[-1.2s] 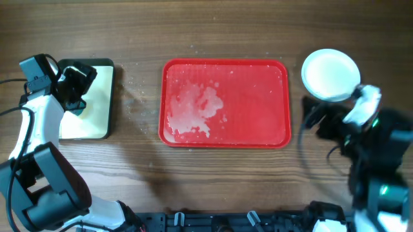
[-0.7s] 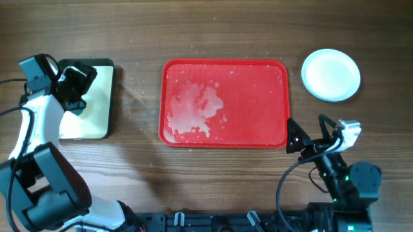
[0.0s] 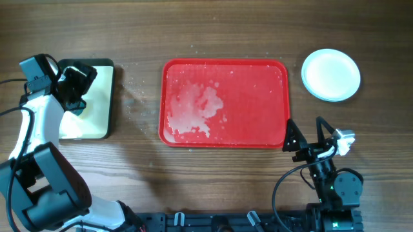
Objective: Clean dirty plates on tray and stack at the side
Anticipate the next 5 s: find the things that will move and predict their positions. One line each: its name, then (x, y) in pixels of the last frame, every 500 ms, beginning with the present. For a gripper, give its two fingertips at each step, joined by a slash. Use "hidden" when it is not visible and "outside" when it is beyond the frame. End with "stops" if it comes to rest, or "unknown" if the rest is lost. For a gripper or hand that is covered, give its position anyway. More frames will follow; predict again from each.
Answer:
robot's left gripper: (81, 95)/(95, 71) (81, 95)/(95, 71) (81, 95)/(95, 71) (81, 95)/(95, 71) (80, 96)/(94, 71) (92, 83)/(125, 74) (102, 124)/(136, 122) (110, 117)/(144, 121) (103, 117)/(138, 117) (106, 123)/(140, 122) (109, 122)/(144, 123)
robot's right gripper: (290, 119)/(317, 117) (295, 117)/(325, 117) (293, 119)/(328, 116) stops

